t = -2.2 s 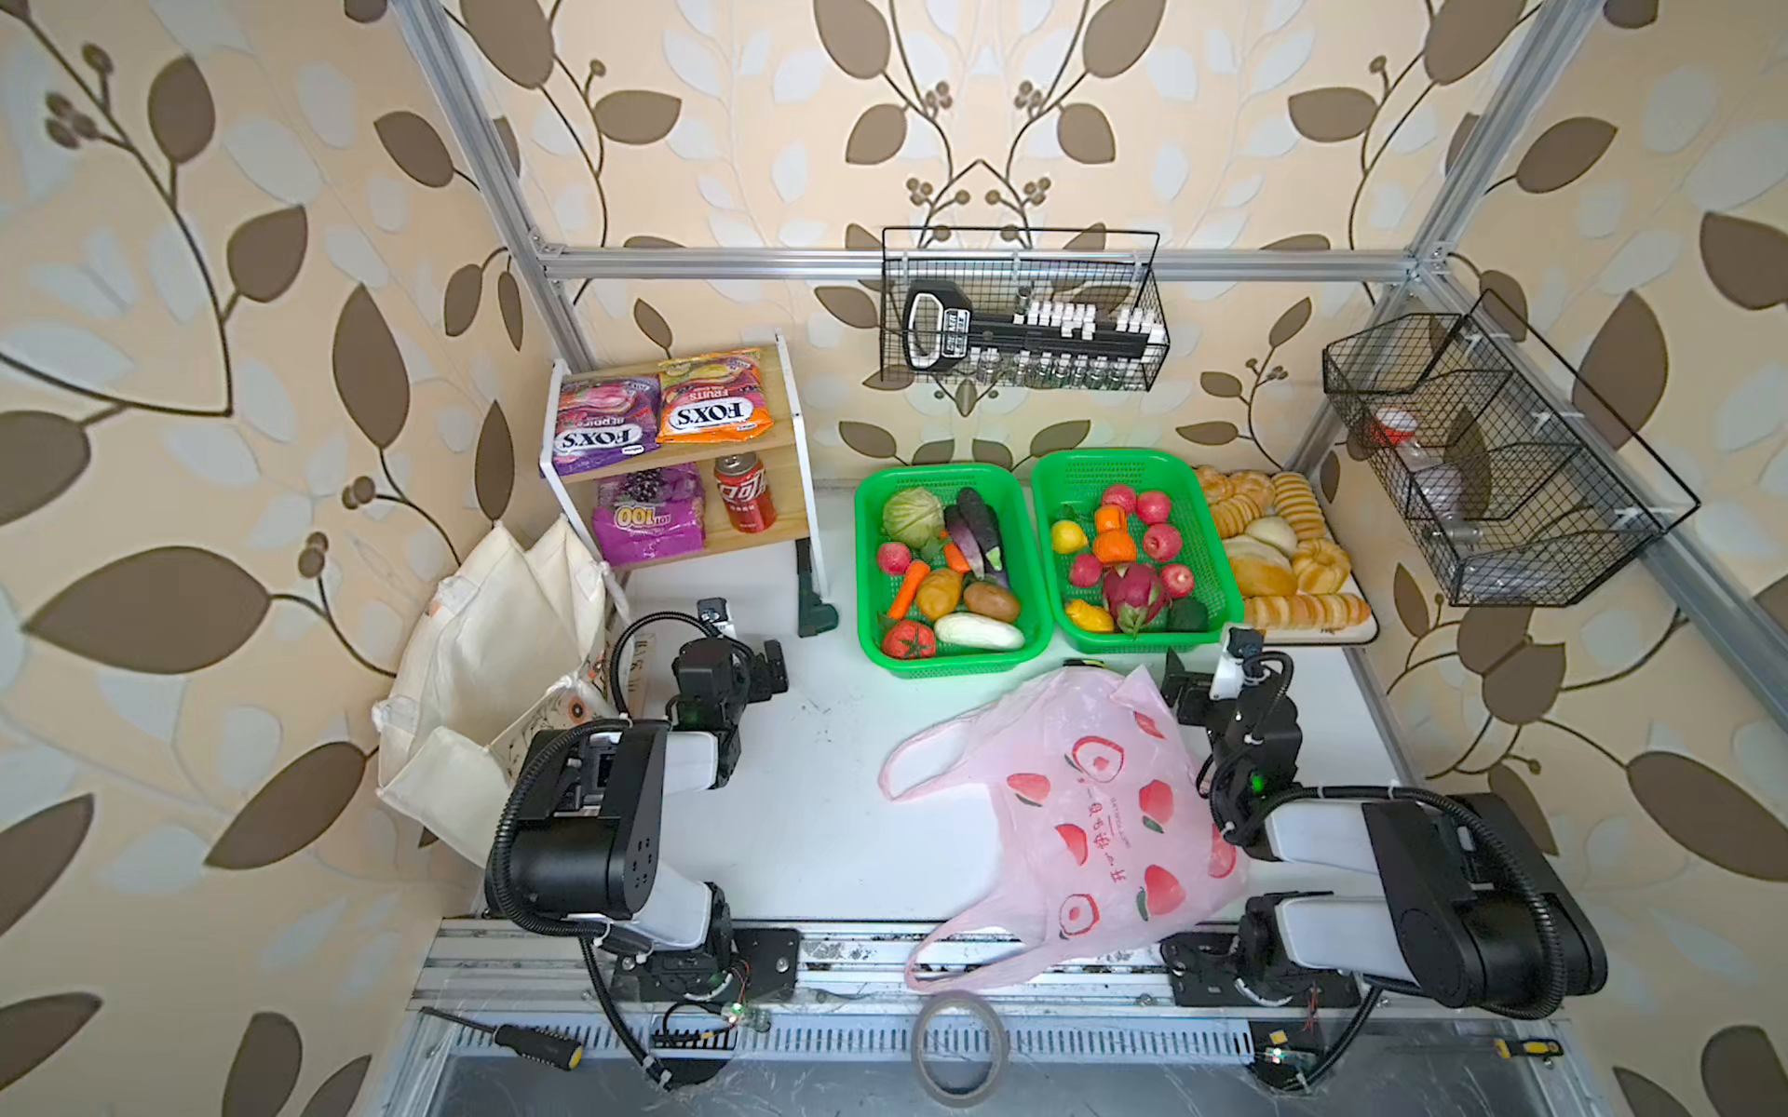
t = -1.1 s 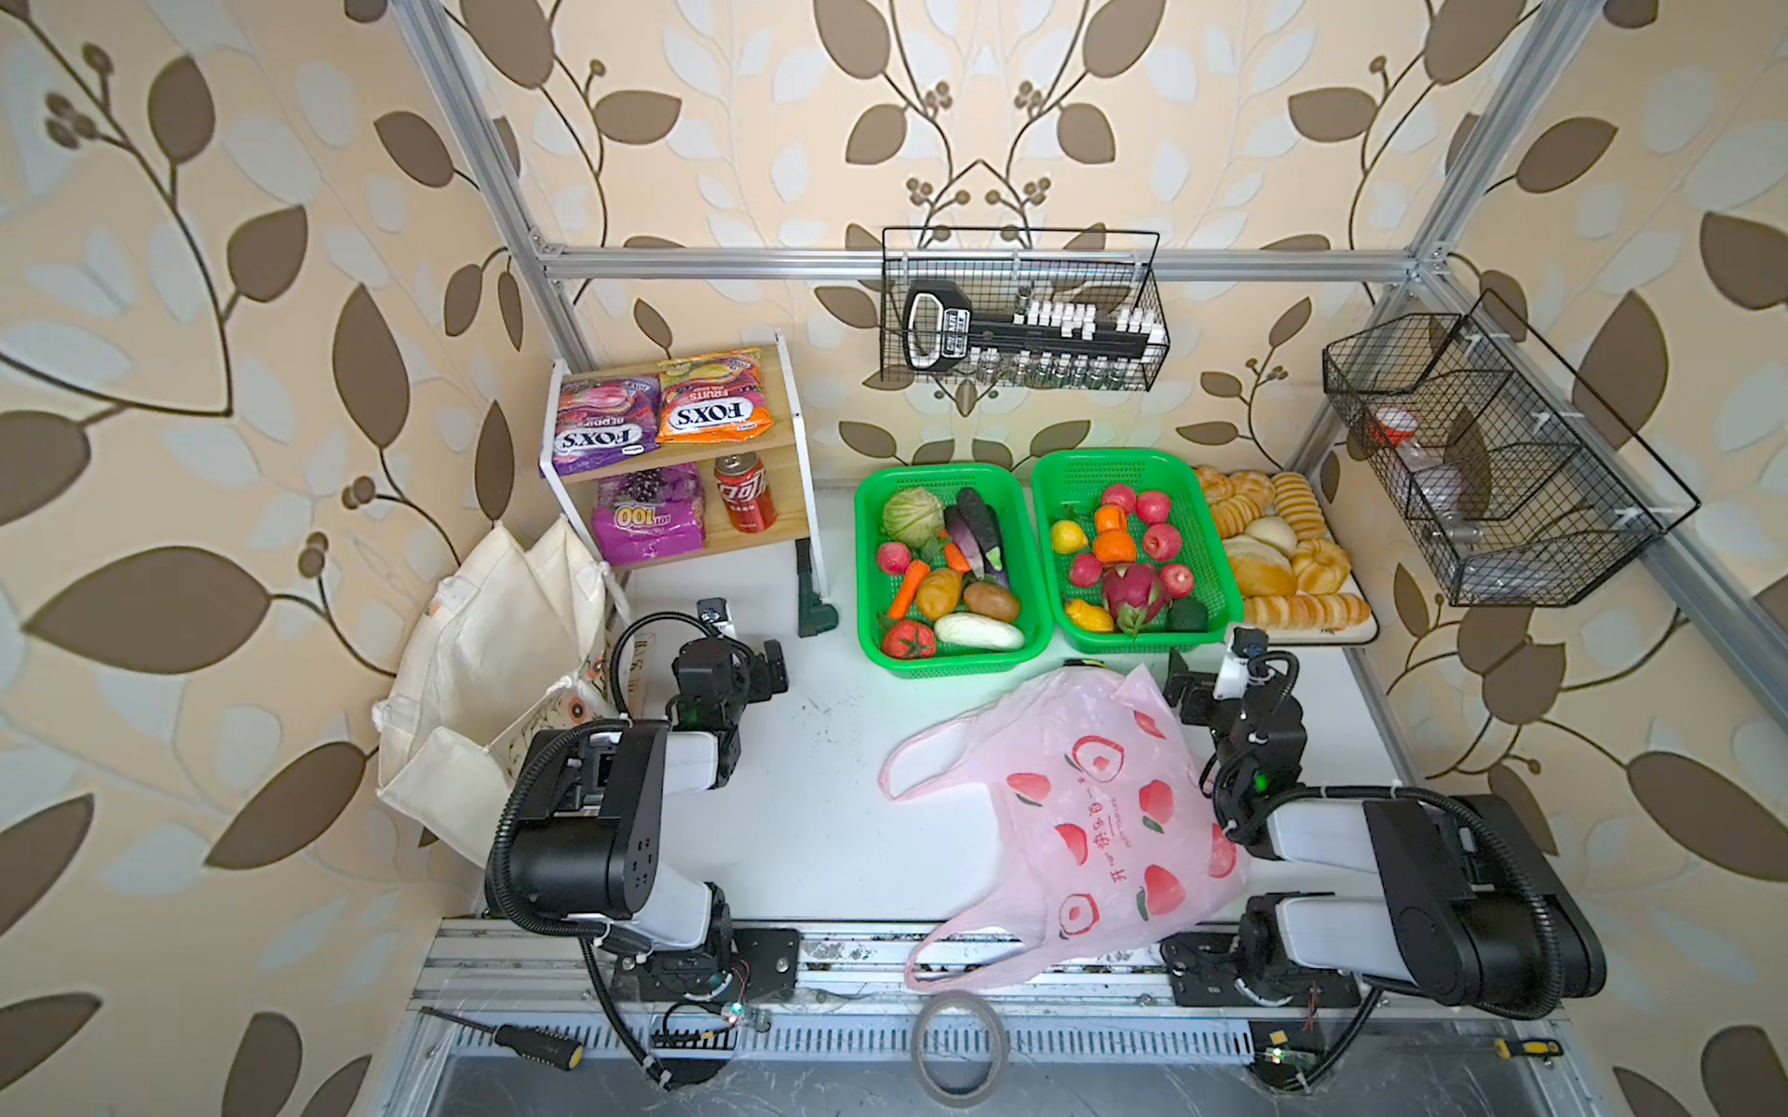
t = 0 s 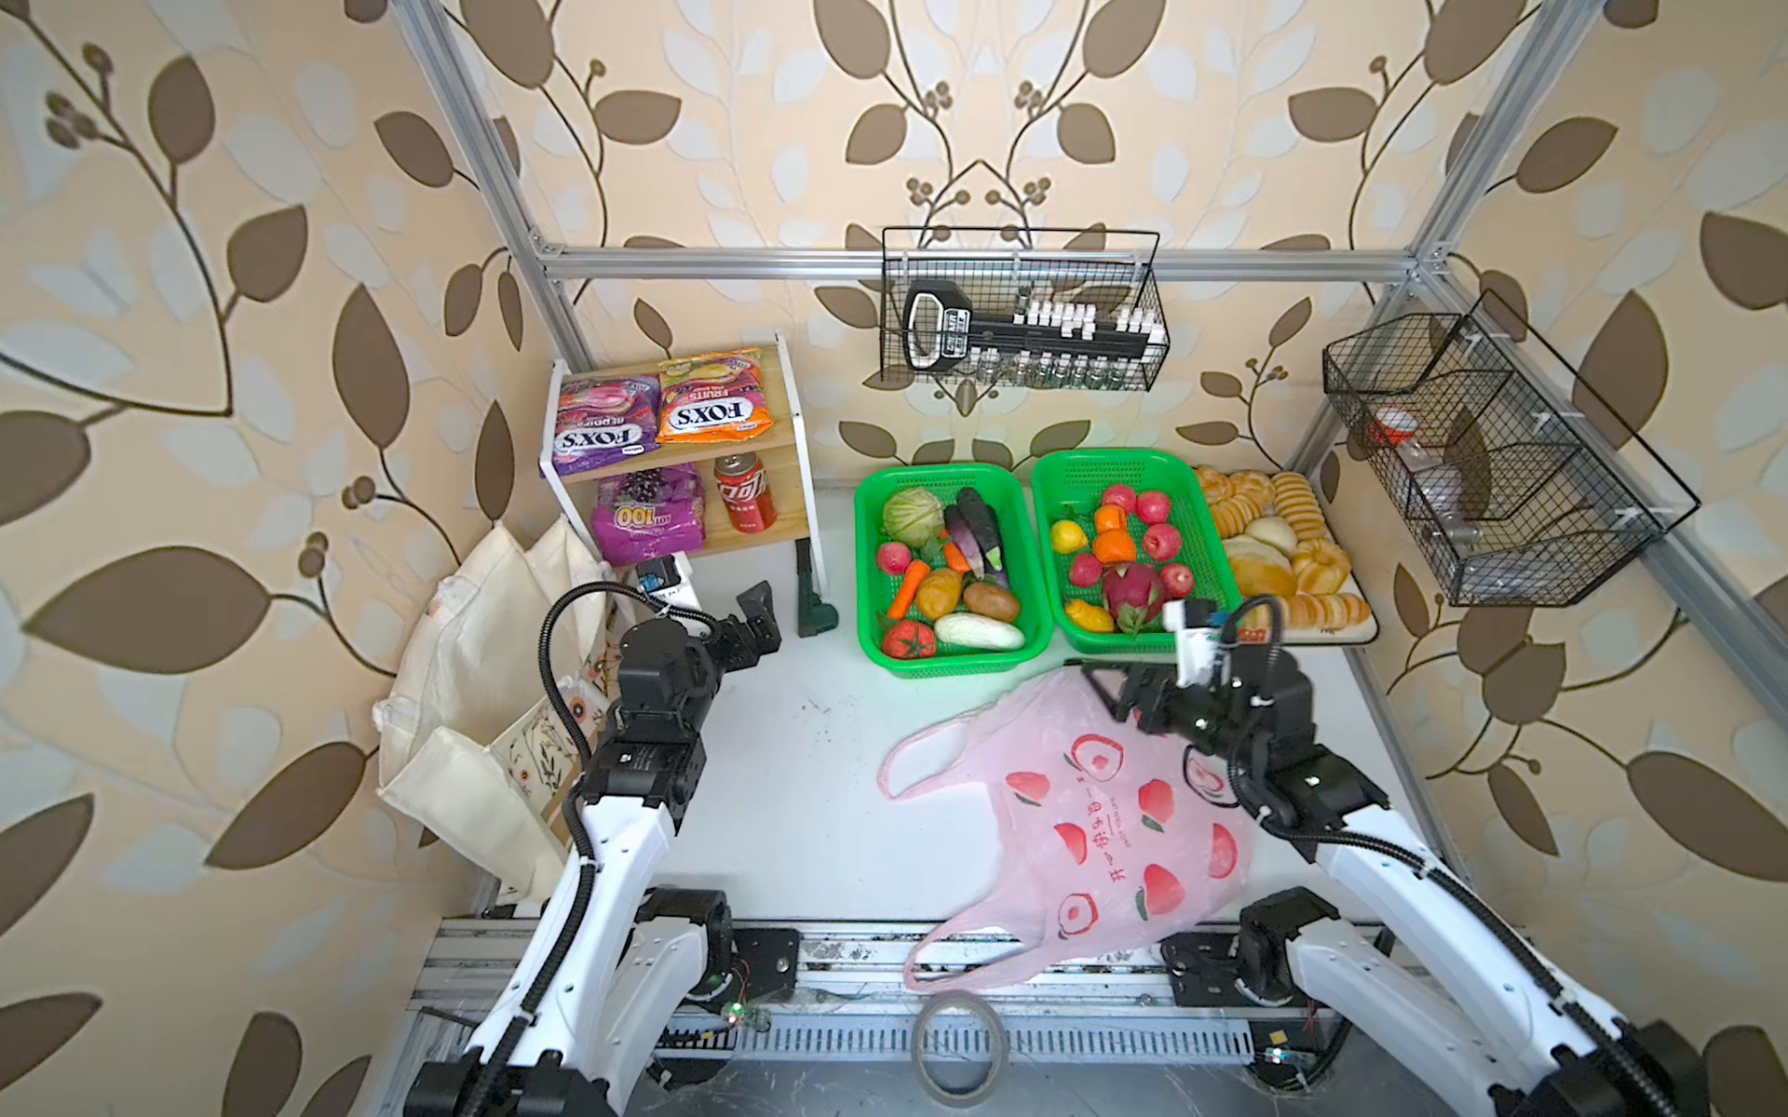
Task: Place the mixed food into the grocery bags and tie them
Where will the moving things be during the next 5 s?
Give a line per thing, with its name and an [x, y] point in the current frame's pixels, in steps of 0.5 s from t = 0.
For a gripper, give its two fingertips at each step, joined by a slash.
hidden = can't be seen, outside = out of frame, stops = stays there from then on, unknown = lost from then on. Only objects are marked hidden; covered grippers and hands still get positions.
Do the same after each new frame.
pink plastic bag: [1078, 824] [1090, 824] [1215, 793] [1252, 793] stops
cream canvas tote bag: [503, 704] [503, 704] [503, 704] [507, 705] [525, 709] [571, 720] [648, 726] [744, 729] [850, 733] [912, 728] [936, 716]
green basket of vegetables: [950, 567] [950, 567] [950, 567] [950, 567] [950, 567] [950, 567] [945, 549] [940, 530] stops
left gripper: [670, 589]/[763, 586] [657, 581]/[751, 578] [624, 578]/[706, 575] [589, 578]/[646, 576] [613, 610]/[643, 606] [651, 635]/[662, 635] [715, 651]/[724, 654] [806, 656]/[813, 663] [931, 646]/[936, 654] [968, 633]/[973, 642] [918, 628]/[922, 637]
right gripper: [1084, 667]/[1117, 715] [1037, 748]/[1056, 774] [1178, 682]/[1188, 695] [1164, 610]/[1180, 639] [1080, 597]/[1104, 635] [988, 640]/[1009, 665] [920, 657]/[925, 675] [953, 608]/[969, 632] [1019, 599]/[1048, 630] [1044, 604]/[1072, 633] [1048, 605]/[1065, 626]

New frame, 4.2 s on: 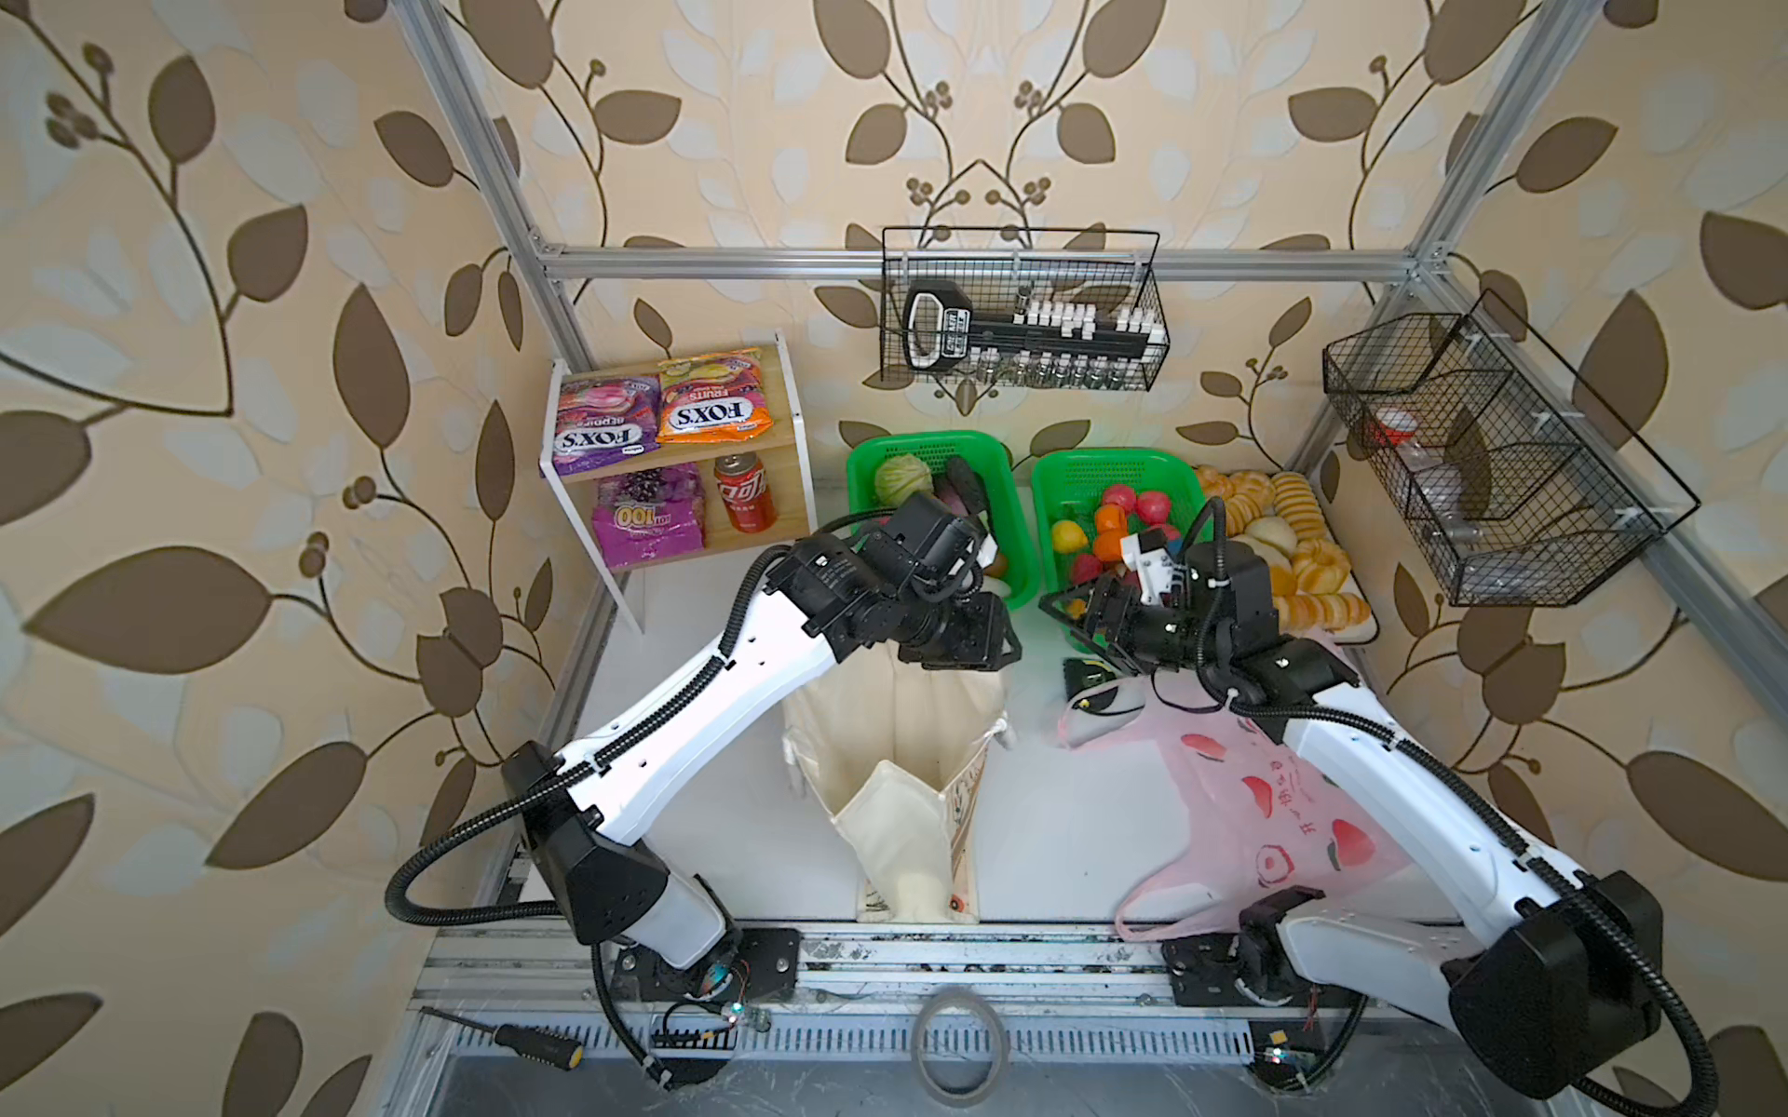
cream canvas tote bag: [900, 734] [923, 722] [947, 710] [969, 701] stops
left gripper: [995, 637]/[1000, 645] [945, 631]/[949, 640] [895, 625]/[898, 635] [859, 617]/[862, 628] [874, 594]/[877, 617] [807, 579]/[829, 601] [692, 574]/[755, 579] [703, 555]/[770, 557] [713, 535]/[782, 535] [715, 515]/[782, 513] [716, 503]/[779, 500]
right gripper: [1042, 603]/[1076, 637] [1046, 604]/[1069, 630] [1050, 605]/[1062, 623] [1055, 604]/[1058, 616] [1061, 586]/[1069, 606] [1081, 567]/[1099, 610] [1108, 560]/[1128, 621] [1116, 565]/[1139, 628] stops

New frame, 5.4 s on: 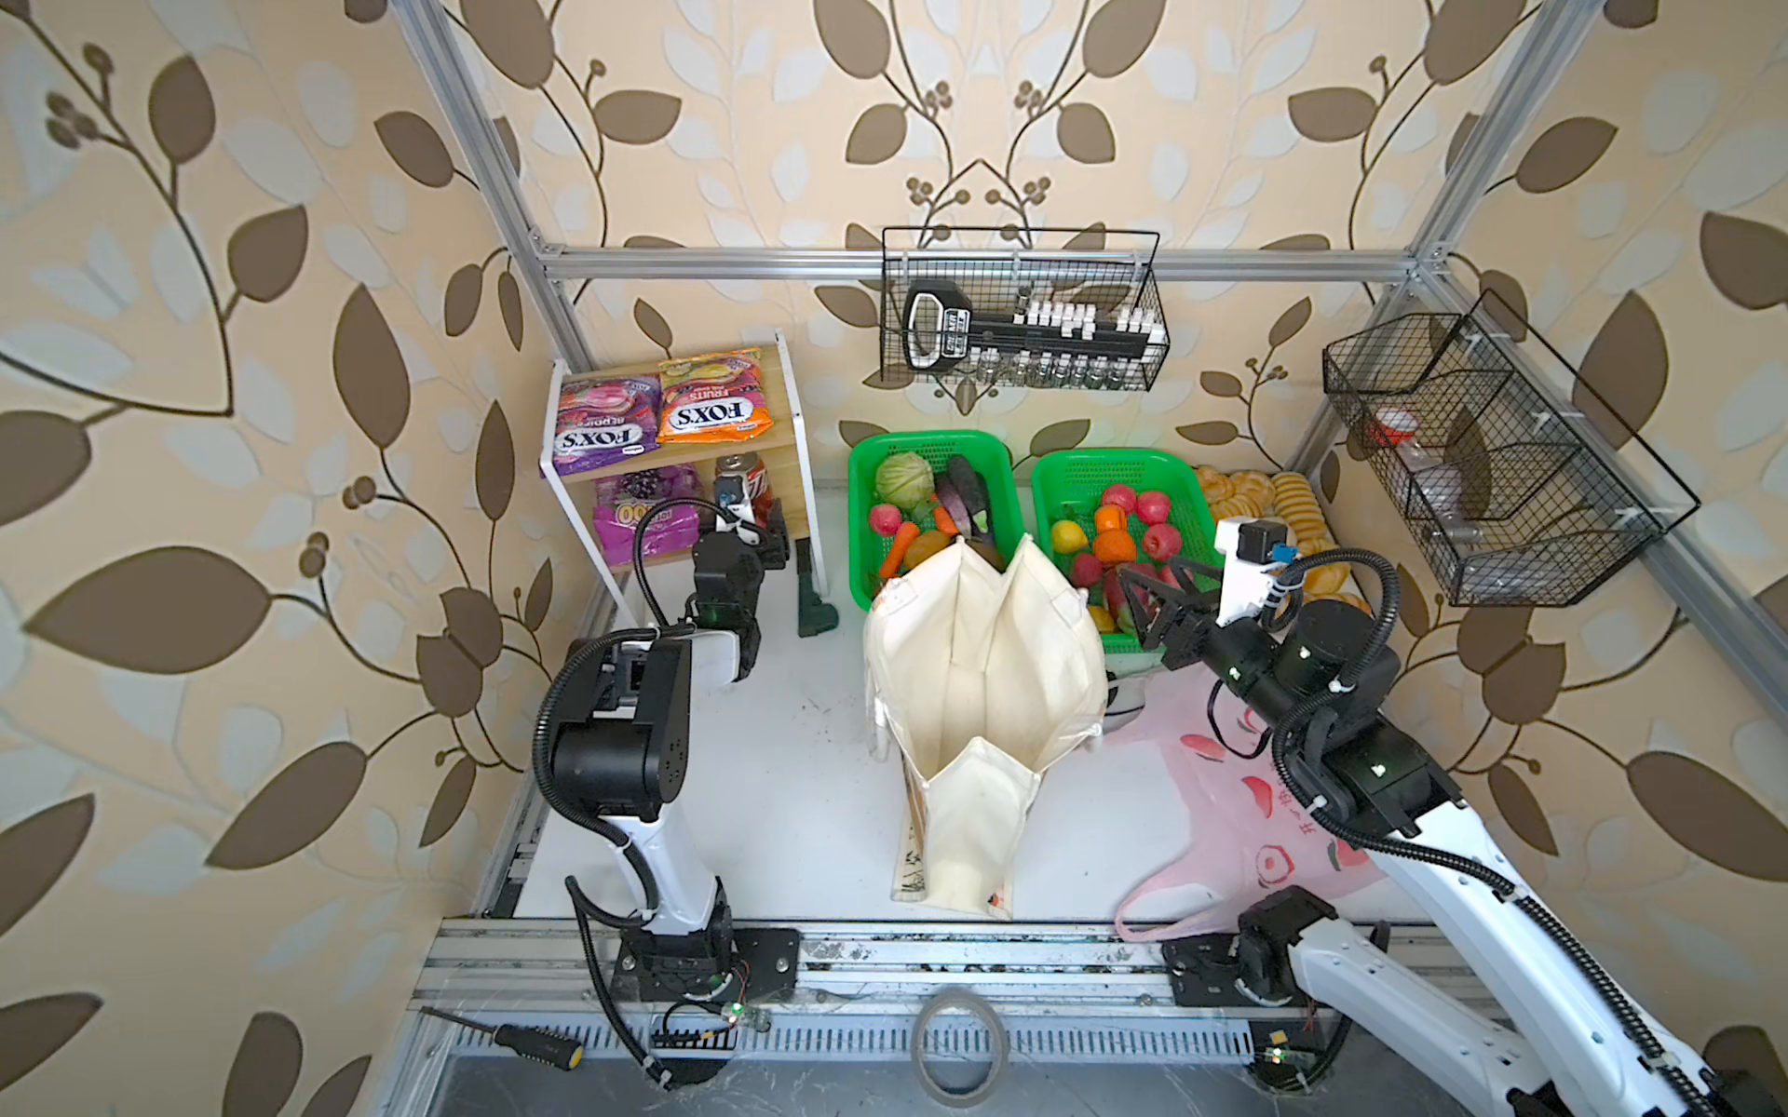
red cola can: [743, 491] [743, 494] [746, 505] [750, 516] [771, 528] [855, 550] [968, 595] [992, 618] [995, 620] stops
left gripper: [721, 503]/[768, 500] [721, 508]/[771, 505] [724, 522]/[775, 519] [727, 536]/[780, 533] [749, 548]/[807, 553] [835, 558]/[893, 594] [944, 586]/[992, 652] [967, 607]/[1008, 671] [969, 609]/[1009, 673] [962, 597]/[1006, 671] [943, 569]/[998, 668]
right gripper: [1120, 567]/[1145, 634] [1120, 567]/[1145, 634] [1114, 568]/[1139, 634] [1107, 569]/[1132, 634] [1080, 565]/[1111, 628] [1043, 544]/[1055, 608] [1033, 528]/[1005, 598] [1019, 550]/[986, 625] [1014, 564]/[985, 630] [1011, 576]/[988, 632] [1009, 583]/[992, 634]

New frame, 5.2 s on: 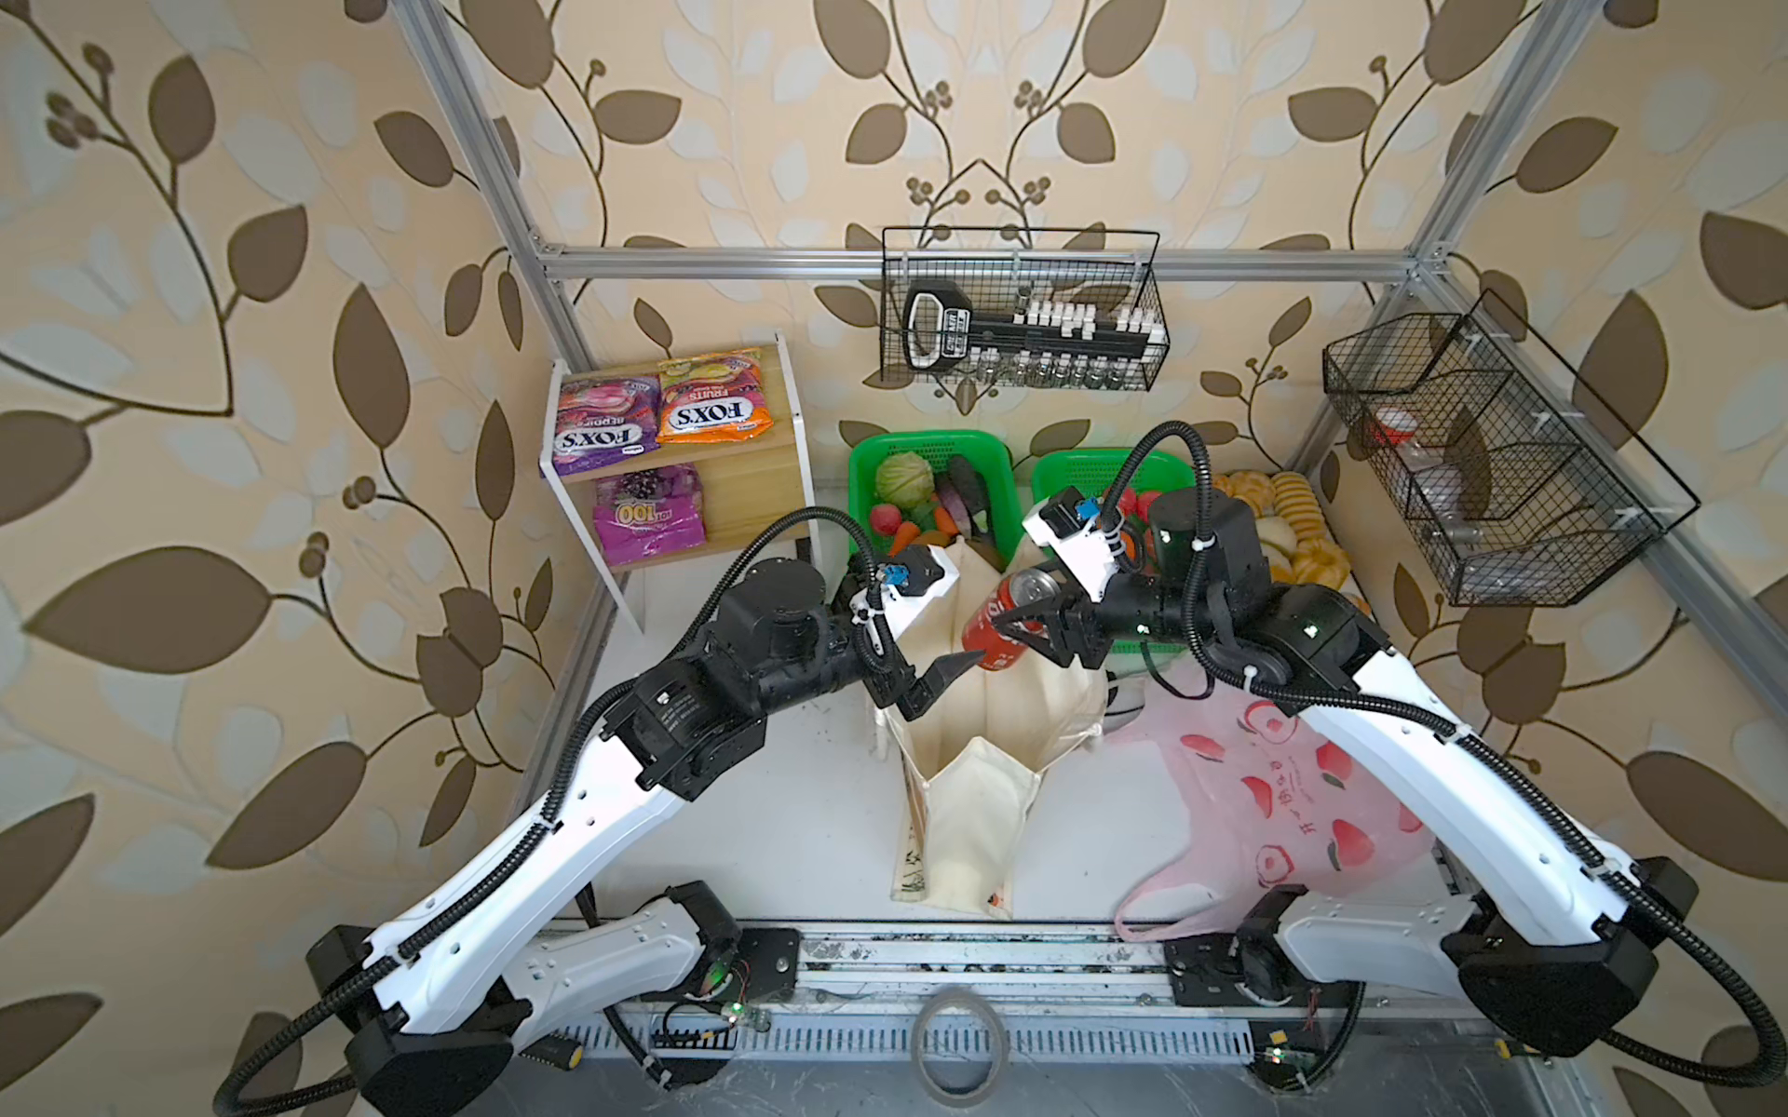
red cola can: [1011, 620] [986, 634] [972, 645] [976, 677] stops
left gripper: [916, 558]/[981, 659] [849, 578]/[888, 614] [891, 628]/[905, 653] [881, 636]/[889, 649] [881, 639]/[886, 648] [882, 639]/[888, 648] [879, 639]/[884, 648] [879, 639]/[885, 648] [885, 635]/[893, 648] [847, 613]/[865, 630] [744, 575]/[779, 586]
right gripper: [1014, 578]/[995, 626] [989, 600]/[964, 637] [975, 617]/[944, 639] [983, 651]/[950, 669] [983, 660]/[946, 673] [978, 653]/[938, 664] [978, 651]/[935, 663] [981, 637]/[932, 652] [983, 592]/[936, 615] [1000, 553]/[970, 590] [1034, 559]/[1033, 607]

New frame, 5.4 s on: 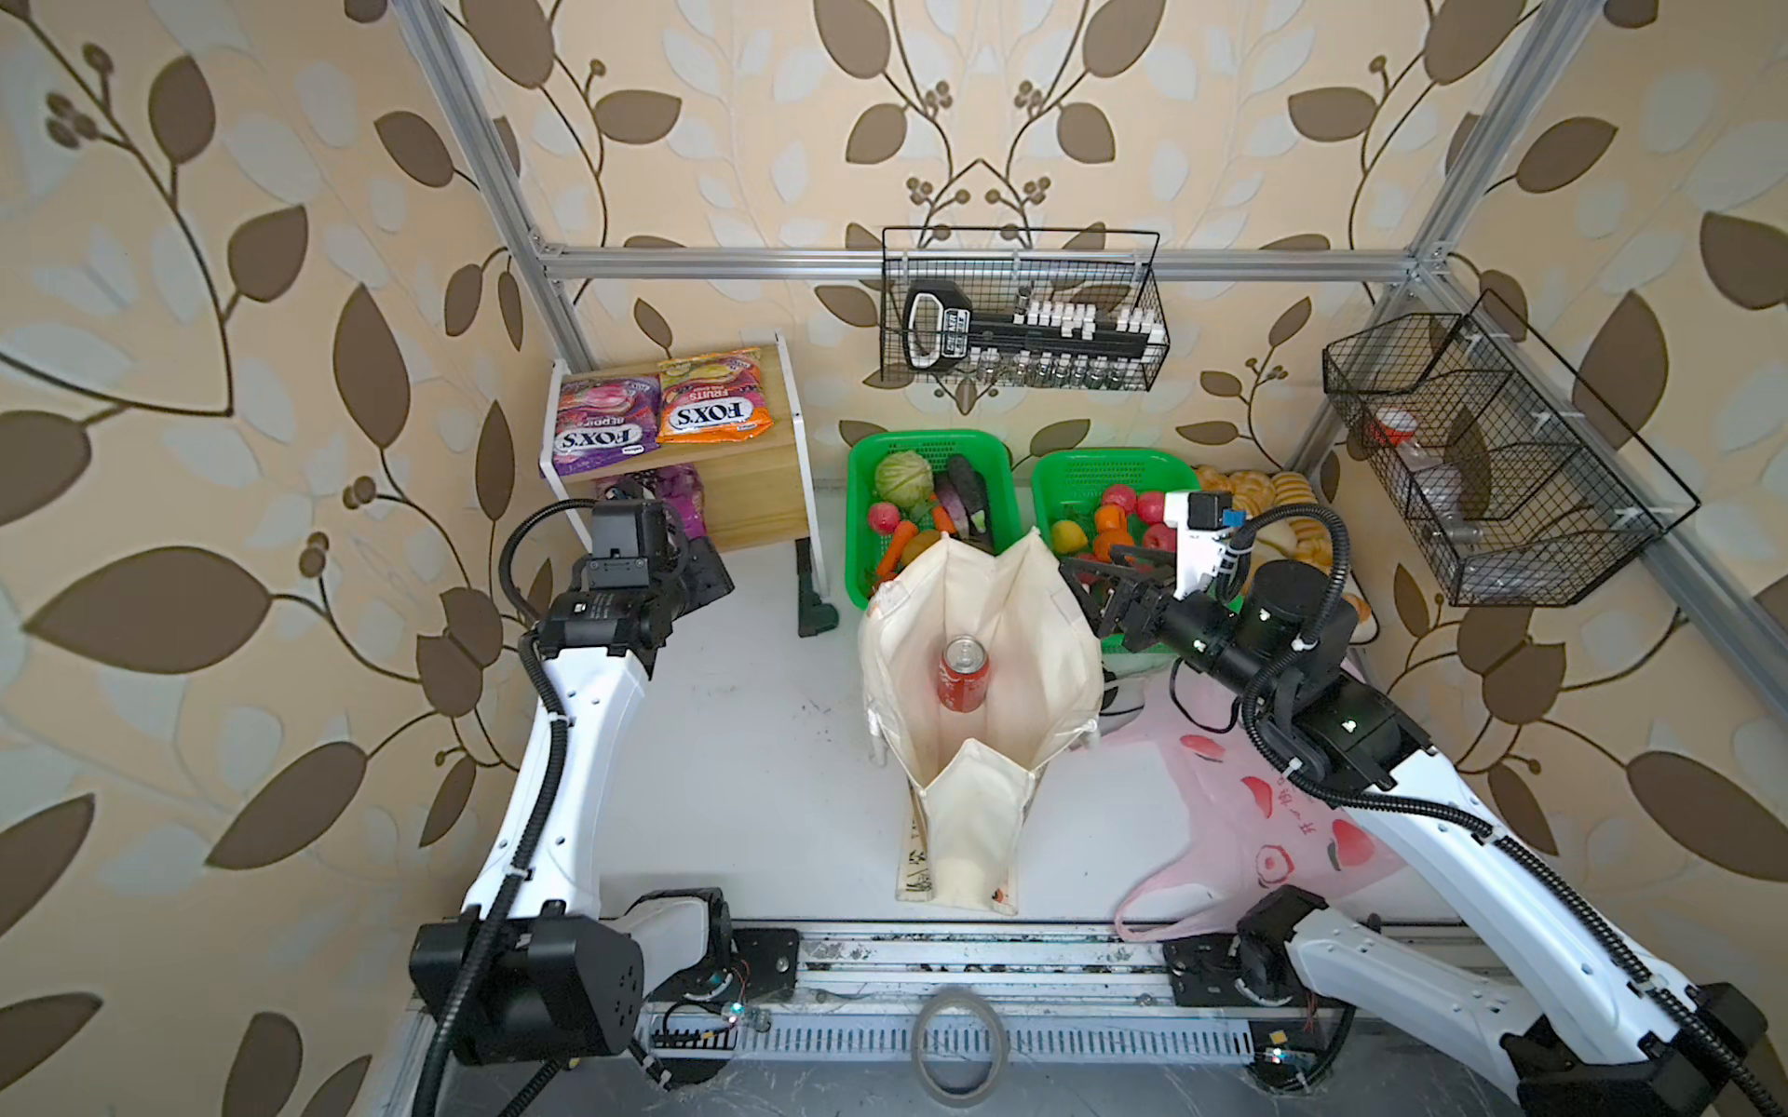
purple grape candy pouch: [648, 514] [648, 514] [649, 513] [650, 512] [651, 510] [653, 507] [654, 505] [659, 505] [690, 514] stops
left gripper: [662, 545]/[710, 550] [679, 528]/[730, 536] [682, 517]/[735, 522] [685, 506]/[739, 508] [689, 495]/[745, 492] [695, 482]/[756, 469] [698, 475]/[763, 452] [704, 480]/[760, 458] [732, 483]/[774, 466] [721, 480]/[768, 466] [649, 524]/[685, 510]
right gripper: [1062, 564]/[1084, 620] [1077, 563]/[1106, 624] [1072, 570]/[1102, 631] [1066, 578]/[1098, 637] [1061, 585]/[1095, 644] stops

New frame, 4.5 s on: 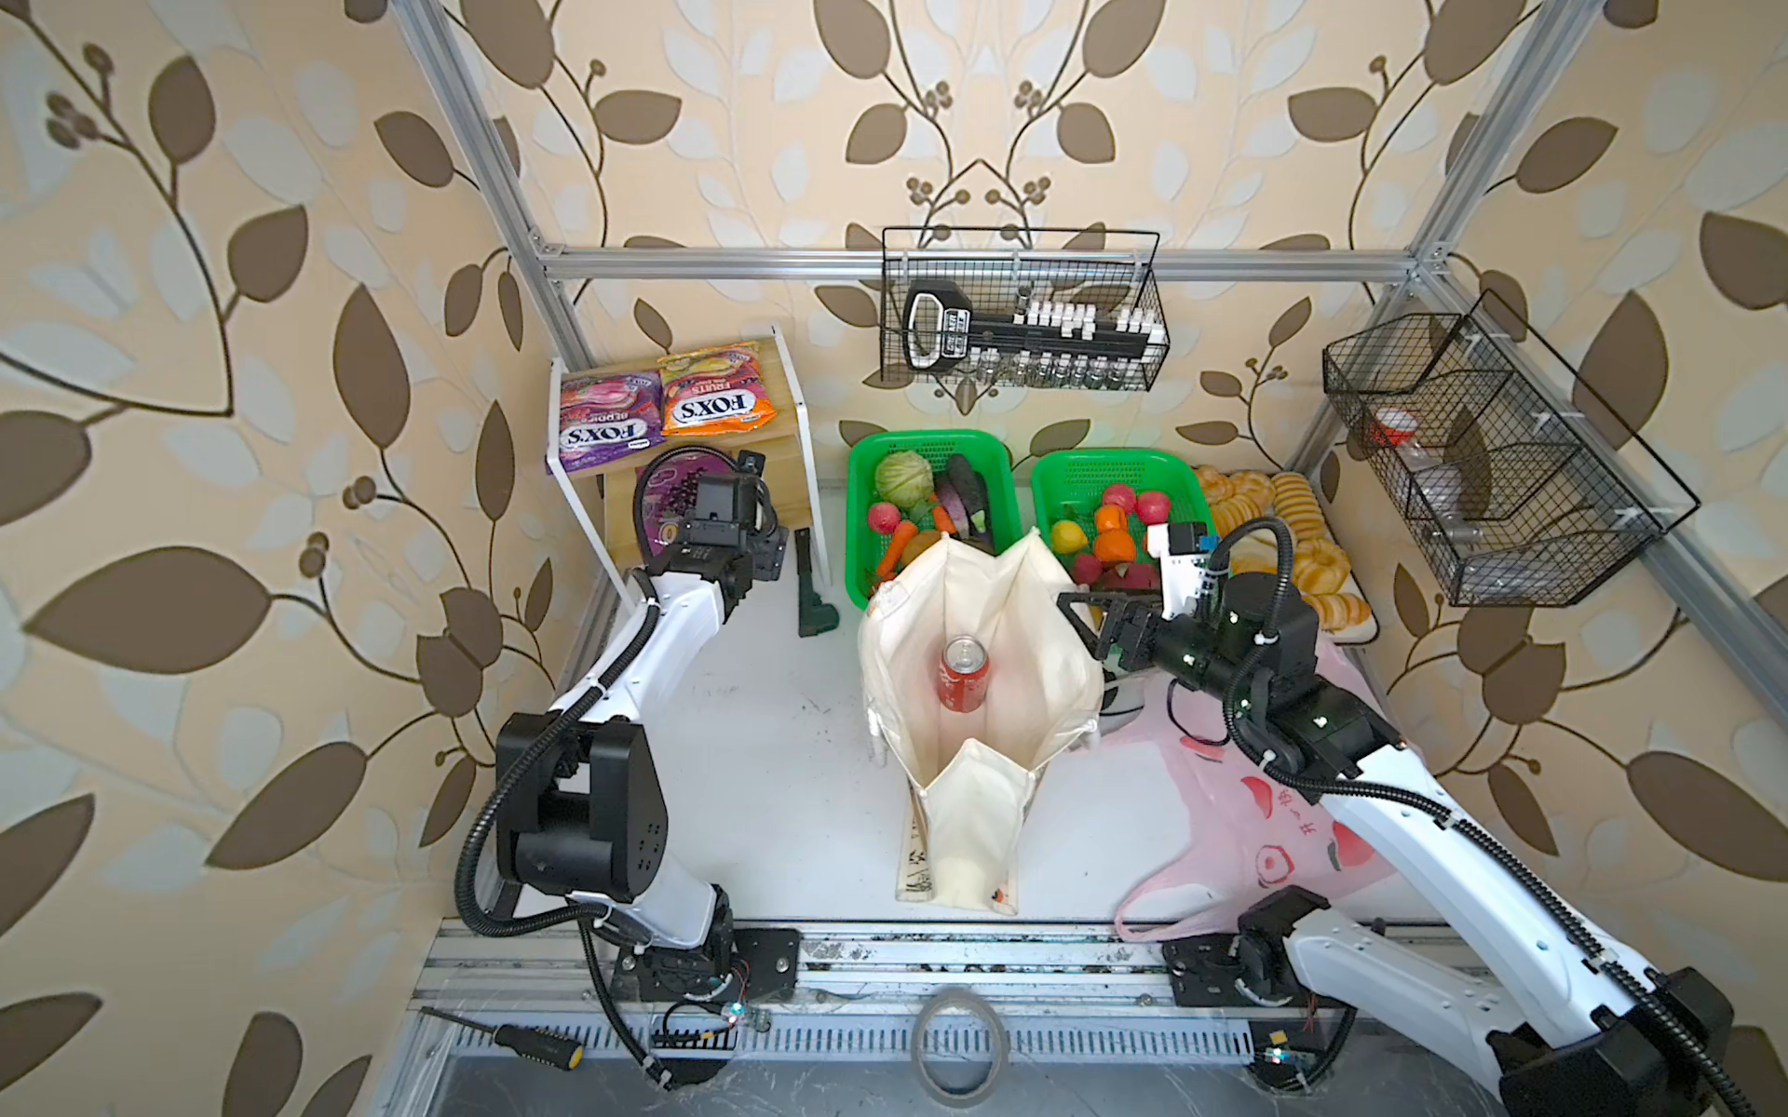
purple grape candy pouch: [690, 514] [690, 514] [690, 514] [690, 514] [690, 514] [690, 521] [695, 543] [745, 549] [823, 538] [901, 527] [934, 527]
left gripper: [721, 480]/[768, 466] [649, 524]/[685, 510] [620, 542]/[655, 534] [627, 539]/[656, 525] [650, 537]/[670, 513] [663, 540]/[676, 522] [672, 555]/[681, 544] [722, 558]/[728, 546] [797, 547]/[801, 535] [873, 536]/[874, 524] [904, 540]/[904, 524]
right gripper: [1059, 598]/[1095, 656] [1063, 596]/[1097, 654] [1069, 591]/[1102, 649] [1058, 586]/[1095, 645] [1057, 586]/[1093, 643] [1058, 586]/[1094, 642] [1057, 575]/[1093, 631] [1030, 555]/[1059, 605] [986, 535]/[1005, 575] [942, 515]/[950, 545] [944, 520]/[948, 537]

